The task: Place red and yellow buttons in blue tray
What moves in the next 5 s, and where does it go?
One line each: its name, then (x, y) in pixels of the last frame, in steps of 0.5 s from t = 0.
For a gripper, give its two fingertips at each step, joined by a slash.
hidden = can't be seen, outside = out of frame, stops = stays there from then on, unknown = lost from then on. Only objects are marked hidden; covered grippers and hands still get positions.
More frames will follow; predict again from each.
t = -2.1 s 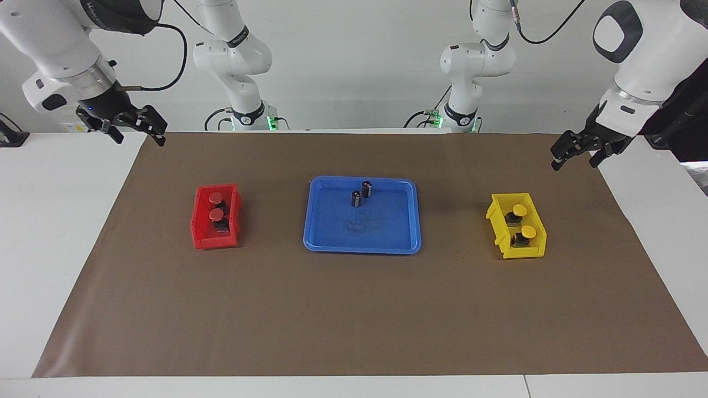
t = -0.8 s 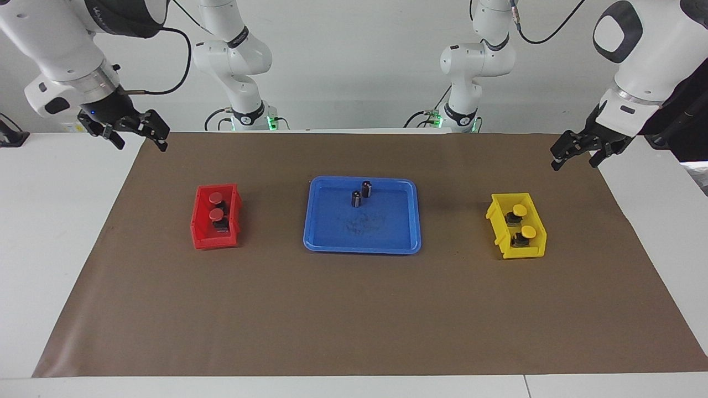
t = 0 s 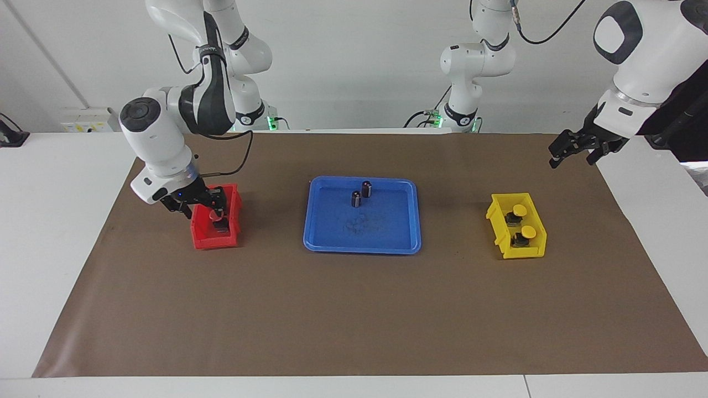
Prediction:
red push button: (219, 220) (219, 220) (219, 220) (219, 220) (219, 220) (219, 220) (217, 217) (216, 207) (271, 209) (348, 217) (355, 219)
robot's left gripper: (556, 165)/(591, 161) (577, 161)/(609, 156) (561, 161)/(596, 159) (556, 160)/(590, 159) (541, 159)/(577, 159) (540, 158)/(575, 159) (538, 158)/(574, 159) (539, 158)/(575, 159) (545, 175)/(580, 175) (534, 212)/(564, 211) (527, 225)/(552, 225)
robot's right gripper: (191, 216)/(219, 214) (202, 216)/(225, 214) (204, 217)/(226, 214) (204, 217)/(226, 214) (204, 217)/(225, 214) (205, 218)/(226, 215) (208, 218)/(222, 216) (191, 200)/(207, 197) (297, 202)/(314, 202) (340, 214)/(355, 215) (346, 218)/(360, 218)

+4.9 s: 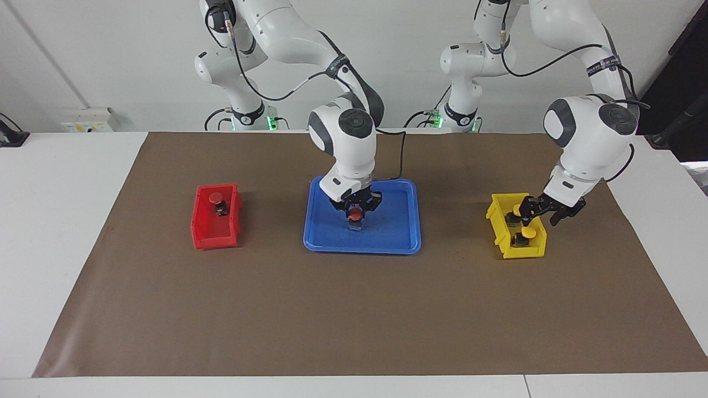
red push button: (219, 203) (219, 203) (219, 203) (219, 203) (219, 203) (219, 203) (218, 203) (214, 197) (287, 205) (310, 214) (322, 222)
yellow push button: (524, 235) (524, 235) (524, 235) (524, 232) (496, 224) (413, 224) (379, 221) stops
robot's left gripper: (527, 224)/(553, 223) (523, 231)/(548, 230) (515, 232)/(539, 231) (521, 234)/(534, 233) (505, 217)/(520, 216) (393, 220)/(407, 220) (374, 218)/(388, 219) (373, 218)/(391, 219) (415, 204)/(447, 203) (520, 222)/(549, 219) (518, 218)/(541, 216)
robot's right gripper: (348, 216)/(362, 217) (340, 219)/(363, 220) (238, 196)/(264, 194) (201, 192)/(224, 187) (202, 202)/(223, 198) (207, 204)/(226, 200) (211, 203)/(224, 201) (200, 194)/(214, 191) (283, 205)/(297, 204) (315, 218)/(328, 219) (317, 222)/(330, 223)

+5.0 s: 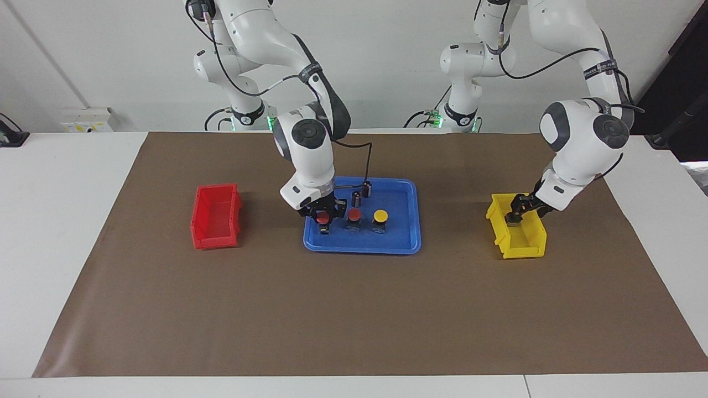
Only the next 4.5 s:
yellow push button: (517, 214) (517, 214) (516, 210) (514, 202) (442, 211) (410, 218) (405, 219) stops
robot's left gripper: (517, 217)/(540, 215) (511, 211)/(532, 210) (512, 213)/(530, 212) (523, 197)/(537, 197) (439, 207)/(453, 206) (403, 214)/(417, 214) (399, 216)/(412, 216) (396, 217)/(417, 216) (432, 190)/(465, 189) (525, 166)/(560, 167)
robot's right gripper: (317, 222)/(330, 223) (296, 223)/(328, 225) (204, 180)/(241, 184) (146, 142)/(186, 144) stops

